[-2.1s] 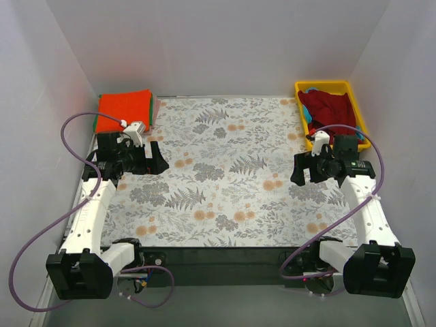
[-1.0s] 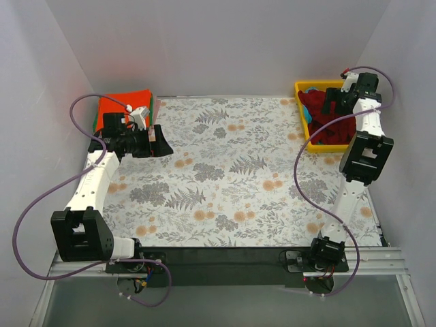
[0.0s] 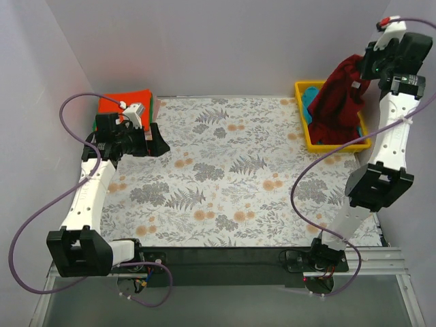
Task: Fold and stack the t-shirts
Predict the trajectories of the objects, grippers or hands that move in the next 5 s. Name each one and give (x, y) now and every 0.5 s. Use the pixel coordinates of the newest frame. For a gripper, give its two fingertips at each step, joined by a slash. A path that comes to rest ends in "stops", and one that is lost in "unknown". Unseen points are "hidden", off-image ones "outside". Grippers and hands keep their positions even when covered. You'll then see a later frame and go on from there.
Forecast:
dark red t-shirt: (337, 106) (334, 74) (277, 109) (239, 156) (237, 164) (237, 164) (236, 163) (219, 151) (191, 138) (185, 146) (185, 146)
robot's left gripper: (150, 147)/(170, 147) (145, 142)/(167, 143) (141, 141)/(164, 141) (151, 148)/(171, 155) (206, 187)/(207, 203) (247, 200)/(244, 213) (253, 200)/(253, 208) (246, 133)/(247, 134) (166, 70)/(168, 71) (150, 89)/(151, 89) (147, 89)/(149, 90)
robot's right gripper: (358, 65)/(358, 65) (376, 4)/(376, 4) (311, 19)/(311, 19) (247, 126)/(262, 113) (275, 167)/(285, 165) (295, 162)/(305, 162) (302, 163)/(311, 164) (299, 160)/(309, 160) (265, 164)/(276, 157) (247, 183)/(255, 175) (245, 182)/(250, 178)

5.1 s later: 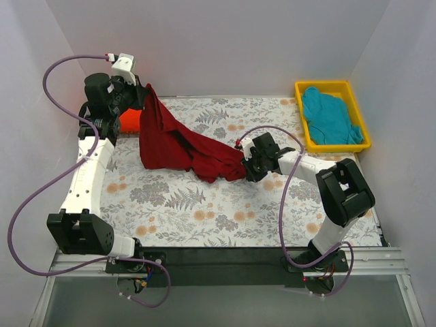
dark red t-shirt: (185, 146) (193, 139) (207, 125) (212, 138) (214, 186) (216, 210) (215, 201) (213, 191) (214, 194) (216, 198) (218, 202)
robot's left gripper: (146, 89)/(148, 90) (125, 86)/(127, 86) (99, 72)/(101, 72) (21, 75)/(26, 75) (83, 83)/(86, 84) (135, 135)/(136, 135) (140, 124)/(141, 125) (155, 110)/(156, 111) (153, 117)/(155, 117) (158, 133)/(160, 134) (161, 169)/(162, 170)
robot's right gripper: (248, 179)/(248, 179) (272, 127)/(272, 127) (319, 89)/(319, 89) (427, 61)/(427, 61) (346, 69)/(346, 69) (288, 125)/(288, 125) (281, 126)/(281, 126) (287, 118)/(287, 118) (287, 118)/(287, 118) (286, 123)/(286, 123) (294, 141)/(294, 141)

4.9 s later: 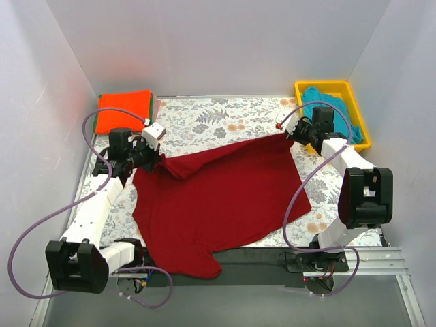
dark red t-shirt: (218, 201) (218, 205) (218, 205) (218, 202) (216, 195) (218, 201) (219, 203) (219, 204) (218, 203) (214, 201) (202, 190)
robot's left gripper: (160, 157)/(161, 158) (162, 187)/(163, 188) (165, 190)/(166, 191) (161, 169)/(163, 169) (149, 131)/(150, 132) (156, 157)/(157, 158) (164, 186)/(165, 187) (163, 202)/(167, 206) (154, 176)/(160, 178) (152, 175)/(156, 174) (147, 152)/(154, 153)
robot's right gripper: (293, 133)/(293, 133) (293, 150)/(293, 150) (294, 152)/(294, 152) (294, 133)/(294, 133) (286, 127)/(286, 127) (288, 134)/(288, 134) (293, 144)/(293, 144) (293, 157)/(297, 141) (279, 143)/(283, 132) (274, 160)/(279, 150) (273, 156)/(280, 146)

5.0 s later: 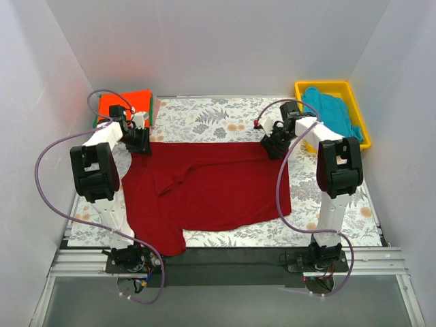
robot's left gripper: (146, 153)/(152, 154) (180, 163)/(187, 167) (181, 167)/(188, 171) (180, 168)/(187, 172) (179, 170)/(187, 174) (178, 169)/(187, 174) (165, 175)/(175, 180) (159, 184)/(169, 191) (160, 188)/(162, 189) (154, 175)/(155, 175) (144, 162)/(145, 163)
robot's right gripper: (271, 158)/(276, 148) (287, 151)/(295, 144) (282, 156)/(289, 153) (282, 144)/(283, 144) (287, 153)/(288, 152) (290, 155)/(297, 148) (282, 161)/(286, 152) (284, 159)/(286, 154) (285, 156)/(285, 156) stops

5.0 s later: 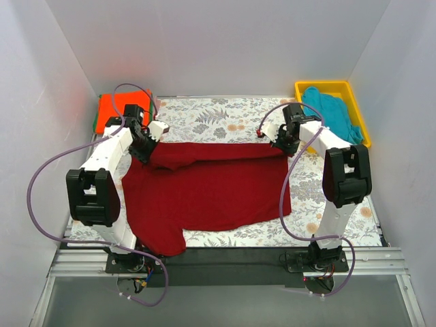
dark red t-shirt: (202, 190) (202, 192) (202, 193) (202, 193) (202, 193) (202, 192) (202, 185) (202, 181) (202, 181) (202, 179) (202, 176)
robot's left gripper: (146, 163)/(147, 164) (142, 165)/(143, 166) (144, 183)/(145, 183) (143, 185)/(144, 186) (139, 180)/(147, 186) (132, 145)/(140, 145) (138, 145)/(139, 145) (133, 139)/(137, 137) (136, 152)/(142, 151) (151, 167)/(156, 165) (142, 157)/(152, 157)
robot's right gripper: (286, 153)/(286, 153) (286, 157)/(286, 157) (287, 163)/(287, 163) (286, 165)/(286, 165) (283, 175)/(286, 164) (270, 149)/(272, 146) (270, 152)/(272, 150) (268, 139)/(274, 132) (263, 145)/(269, 138) (266, 157)/(271, 150) (270, 164)/(274, 150)

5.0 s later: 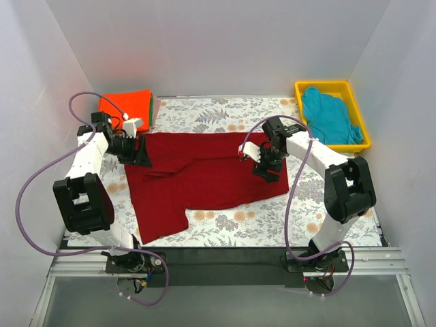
dark red t-shirt: (202, 176) (202, 176) (202, 176) (203, 177) (203, 177) (203, 177) (203, 177) (203, 177) (207, 176) (209, 167) (210, 162)
robot's left gripper: (142, 165)/(152, 165) (140, 177)/(151, 177) (137, 180)/(147, 181) (137, 200)/(145, 208) (138, 215)/(143, 225) (137, 214)/(142, 224) (138, 219)/(141, 226) (136, 210)/(136, 211) (132, 195)/(132, 197) (132, 152)/(133, 153) (138, 149)/(139, 150)
robot's right gripper: (268, 182)/(269, 167) (273, 183)/(273, 178) (282, 190)/(282, 189) (286, 209)/(286, 194) (279, 215)/(281, 204) (281, 216)/(283, 205) (284, 218)/(286, 209) (288, 209)/(288, 209) (296, 205)/(296, 205) (292, 174)/(292, 174) (290, 164)/(290, 164)

